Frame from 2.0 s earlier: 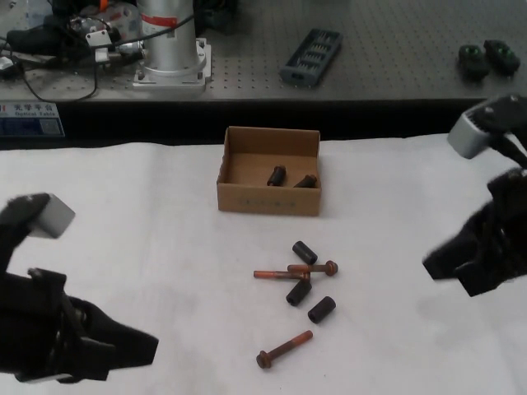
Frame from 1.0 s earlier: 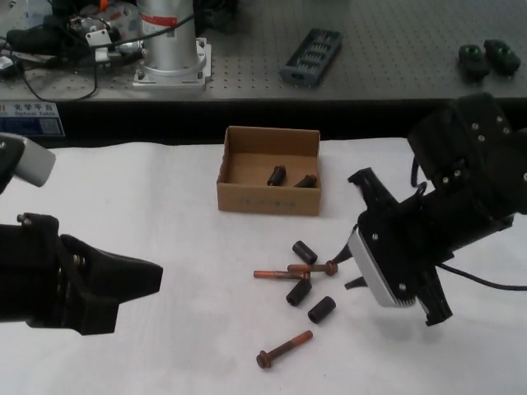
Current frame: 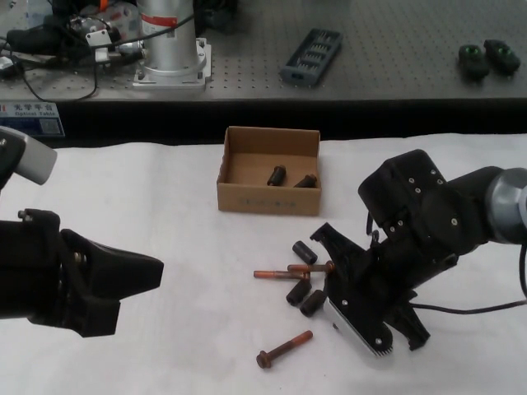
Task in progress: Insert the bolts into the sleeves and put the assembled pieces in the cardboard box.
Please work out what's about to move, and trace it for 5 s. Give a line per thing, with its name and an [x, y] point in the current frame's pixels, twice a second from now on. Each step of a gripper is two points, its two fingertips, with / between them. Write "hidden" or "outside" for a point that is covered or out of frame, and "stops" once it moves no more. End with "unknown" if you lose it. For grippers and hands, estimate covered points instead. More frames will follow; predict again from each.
black sleeve: [313, 303] [310, 302] [308, 300] [305, 299] [304, 299] [303, 298] [304, 298] [306, 300] [314, 297] [321, 260] [365, 246]
black sleeve: [299, 292] [298, 292] [298, 292] [297, 291] [294, 289] stops
robot's right gripper: [340, 314]/[325, 296] [331, 291]/[317, 273] [319, 307]/[305, 289] [322, 318]/[307, 300] [313, 311]/[298, 293] [317, 310]/[303, 293] [318, 309]/[304, 291] [317, 308]/[310, 299] [323, 303]/[318, 296] [325, 252]/[325, 243] [388, 248]/[389, 237]

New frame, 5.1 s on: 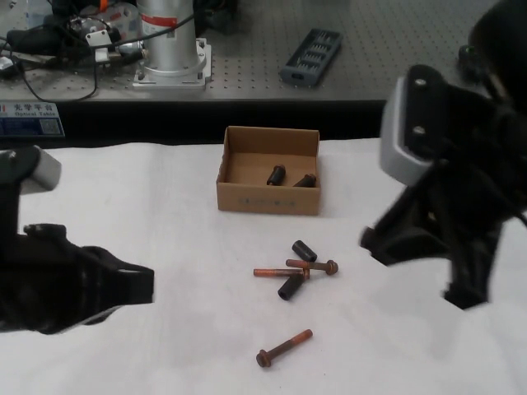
black sleeve: [376, 244] [419, 269] [461, 294] [462, 295] [462, 295] [462, 295] [462, 295] [462, 295] [462, 295] [460, 299] [449, 319]
rusty bolt: [283, 348] [283, 348] [283, 348] [283, 348] [283, 348] [289, 340] [297, 340] [298, 350] [282, 351] [266, 356] [245, 373]
robot's left gripper: [145, 272]/[146, 272] [226, 323]/[227, 323] [273, 329]/[285, 309] [299, 317]/[315, 301] [289, 338]/[302, 354] [273, 328]/[281, 347] [287, 328]/[295, 346] [295, 350]/[302, 367] [284, 336]/[286, 352] [235, 351]/[224, 364] [231, 356]/[216, 360]
robot's right gripper: [405, 261]/[405, 250] [459, 294]/[459, 282] [476, 297]/[476, 285] [477, 298]/[476, 286] [477, 298]/[476, 286] [477, 298]/[476, 286] [477, 298]/[476, 286] [477, 298]/[476, 286] [477, 298]/[476, 286] [473, 293]/[472, 280] [461, 334]/[460, 322]

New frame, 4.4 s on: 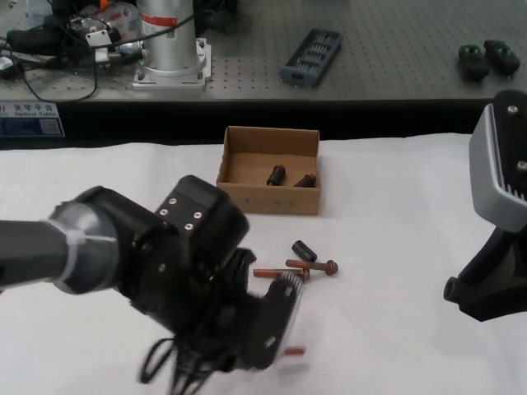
black sleeve: [462, 295] [451, 315] [440, 335] [440, 335] [456, 358] [464, 368] [473, 377] [480, 385] [485, 385] [489, 384] [406, 344]
rusty bolt: [270, 352] [250, 370] [229, 387] [229, 387] [229, 387] hidden hidden hidden hidden hidden [231, 218]
robot's left gripper: [243, 347]/[235, 361] [231, 355]/[216, 361] [233, 357]/[217, 360] [243, 338]/[208, 354] [192, 288]/[225, 312] [214, 383]/[250, 356] [231, 389]/[260, 360] outside/[257, 367] [224, 384]/[238, 370] [230, 377]/[237, 372] [233, 214]/[240, 210]
robot's right gripper: [477, 298]/[476, 285] [462, 304]/[462, 292] [452, 340]/[452, 327] [453, 340]/[452, 327] [474, 368]/[474, 356] [487, 384]/[487, 372] [493, 391]/[493, 378] [495, 393]/[494, 380] [496, 393]/[496, 382] [505, 392]/[505, 379] [420, 361]/[422, 351]

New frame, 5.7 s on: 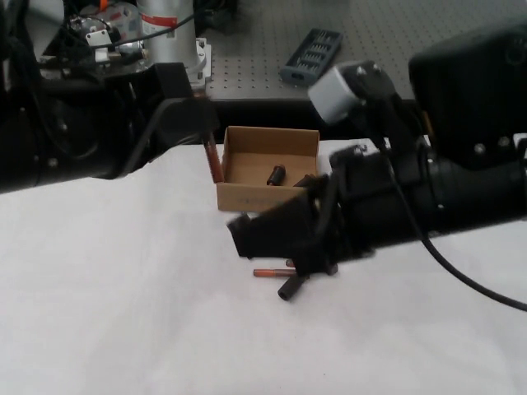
black sleeve: [244, 236] [230, 207] [231, 199] [231, 194] [231, 183] [232, 163] [238, 156] [269, 139] [285, 111] [284, 123] [281, 167]
rusty bolt: [208, 137] [216, 138] [218, 140] [218, 138] [219, 135] [223, 135] [233, 140] [270, 141] [287, 120] [286, 130] [283, 171]
robot's left gripper: [205, 110]/[211, 107] [212, 112]/[218, 108] [212, 112]/[218, 109] [212, 112]/[218, 108] [212, 110]/[218, 107] [213, 110]/[219, 107] [220, 119]/[231, 116] [208, 131]/[234, 123] [18, 138]/[48, 123] outside outside
robot's right gripper: [240, 224]/[247, 220] [232, 202]/[239, 199] [235, 193]/[242, 190] [238, 189]/[245, 186] [236, 175]/[244, 172] [239, 156]/[247, 153] [251, 143]/[259, 140] [263, 135]/[271, 133] [289, 98]/[296, 99] [272, 141]/[278, 141] [277, 152]/[295, 150]

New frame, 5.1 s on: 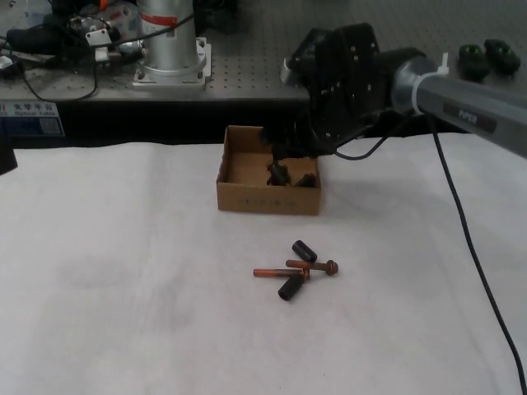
bolt with black sleeve: [276, 177] [281, 179] [285, 180] stops
robot's left gripper: outside outside outside outside outside/[6, 184] outside/[6, 184] outside/[6, 184] outside/[6, 184] outside/[5, 181] outside/[5, 182] outside
robot's right gripper: [277, 153]/[296, 151] [299, 144]/[319, 143] [393, 198]/[418, 191] [447, 257]/[476, 249] [368, 189]/[390, 209] [338, 228]/[342, 254] [330, 245]/[332, 270] [324, 252]/[325, 276] [321, 253]/[322, 269] [323, 259]/[324, 274] [322, 258]/[323, 273]

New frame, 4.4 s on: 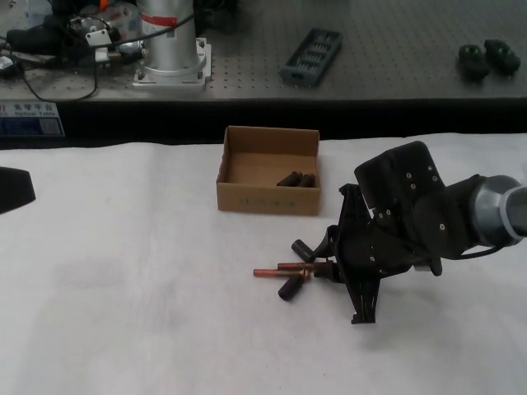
rusty bolt: [305, 267] [304, 263] [303, 260] [308, 262] [319, 269] [336, 278] [376, 290] [357, 321] stops
black sleeve: [303, 251] [303, 248] [302, 245] [303, 242] [306, 241] stops
robot's left gripper: outside/[5, 181] outside outside stops
robot's right gripper: [324, 259]/[325, 274] [322, 259]/[323, 274] [322, 260]/[323, 269] [338, 242]/[339, 251] [336, 230]/[341, 239] [342, 266]/[349, 272] [376, 278]/[383, 275] [347, 308]/[353, 304] [348, 315]/[368, 304] [361, 332]/[379, 322] [352, 317]/[369, 308]

